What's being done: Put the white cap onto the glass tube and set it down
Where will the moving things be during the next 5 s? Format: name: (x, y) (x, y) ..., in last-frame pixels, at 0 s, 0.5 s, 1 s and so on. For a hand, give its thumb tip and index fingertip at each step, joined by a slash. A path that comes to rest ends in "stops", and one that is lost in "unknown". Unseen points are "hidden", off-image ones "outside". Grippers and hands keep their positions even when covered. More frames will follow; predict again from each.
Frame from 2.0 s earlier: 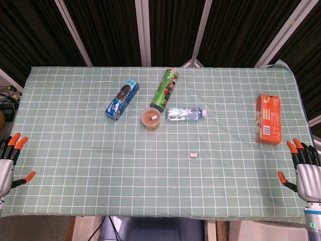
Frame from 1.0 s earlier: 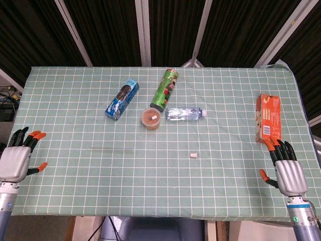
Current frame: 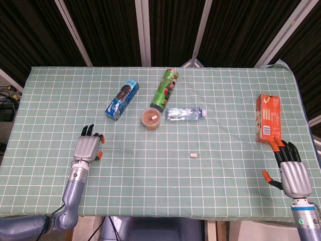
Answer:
clear glass tube: (111, 150) (111, 150) (111, 150) (113, 149) (117, 142) (117, 133) (112, 130) (106, 128) (105, 128) stops
left robot hand: (102, 153)/(103, 142) (103, 154)/(104, 145) (105, 152)/(106, 145) (108, 150)/(109, 144) (111, 144)/(113, 138) (109, 136)/(110, 130) (104, 133)/(105, 127) (99, 131)/(101, 125) (99, 130)/(100, 125) stops
right robot hand: (263, 171)/(269, 141) (261, 170)/(267, 140) (261, 170)/(267, 140) (261, 170)/(267, 140) (258, 170)/(262, 141) (242, 163)/(241, 143) (216, 160)/(214, 145) (204, 159)/(203, 148) (199, 159)/(198, 149) (197, 159)/(197, 150) (196, 158)/(196, 151)

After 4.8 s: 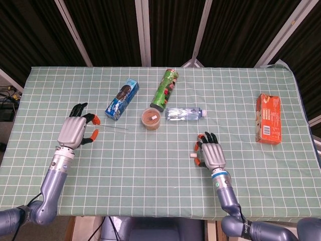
clear glass tube: (104, 128) (103, 128) (102, 127) (102, 127) (108, 127) (121, 118) (129, 117) (137, 115) (142, 114) (145, 113) (147, 113)
small white cap: (193, 155) (193, 155) (193, 155) (194, 156) (194, 152) (201, 134) (202, 121) (200, 111) (192, 110) (187, 111) (182, 113)
left robot hand: (97, 130)/(99, 124) (96, 130)/(98, 124) (95, 129)/(97, 124) (95, 130)/(97, 124) (101, 129)/(102, 123) (115, 121)/(117, 115) (124, 120)/(125, 114) (132, 119)/(133, 113) (137, 117)/(137, 112) (140, 117)/(140, 112) (142, 117)/(142, 112)
right robot hand: (196, 159)/(196, 150) (196, 158)/(196, 151) (195, 158)/(195, 153) (195, 159)/(196, 154) (195, 154)/(197, 149) (201, 137)/(204, 131) (203, 124)/(205, 118) (201, 115)/(203, 108) (193, 113)/(194, 106) (189, 114)/(188, 107) (184, 116)/(183, 109)

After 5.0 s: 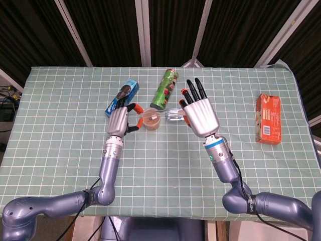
clear glass tube: (147, 113) (148, 115) (150, 116) (151, 116) (152, 116) (155, 117) (157, 117) (159, 116) (158, 116) (157, 118) (155, 123)
small white cap: (182, 113) (182, 113) (181, 113) (181, 115) (181, 115) (181, 115) (181, 115) (183, 114) (183, 115) (181, 117) (179, 124)
left robot hand: (142, 117)/(142, 112) (144, 119)/(144, 113) (146, 120)/(146, 114) (148, 120)/(148, 115) (149, 120)/(149, 115) (151, 121)/(152, 115) (154, 121)/(154, 115) (156, 120)/(156, 115) (156, 120)/(156, 115) (153, 122)/(153, 116) (148, 126)/(149, 120)
right robot hand: (184, 116)/(183, 109) (184, 116)/(183, 109) (183, 116)/(182, 110) (183, 118)/(182, 111) (183, 118)/(182, 111) (182, 118)/(181, 111) (183, 118)/(182, 111) (185, 117)/(183, 109) (187, 117)/(181, 101) (192, 118)/(185, 95) (201, 117)/(195, 94)

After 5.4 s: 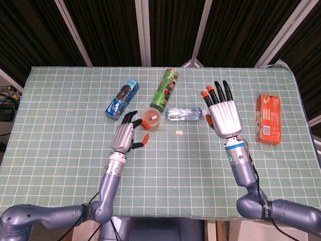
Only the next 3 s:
clear glass tube: (155, 131) (153, 144) (152, 149) (150, 151) stops
small white cap: (179, 133) (177, 147) (175, 151) (172, 152) stops
left robot hand: (148, 134)/(149, 128) (147, 147)/(148, 141) (147, 150)/(148, 145) (141, 153)/(142, 142) (128, 153)/(128, 131) (95, 157)/(91, 124) (64, 166)/(58, 132)
right robot hand: (207, 115)/(202, 92) (214, 114)/(210, 91) (218, 113)/(214, 90) (218, 116)/(214, 92) (225, 124)/(224, 97) (248, 146)/(255, 113) (267, 165)/(279, 131)

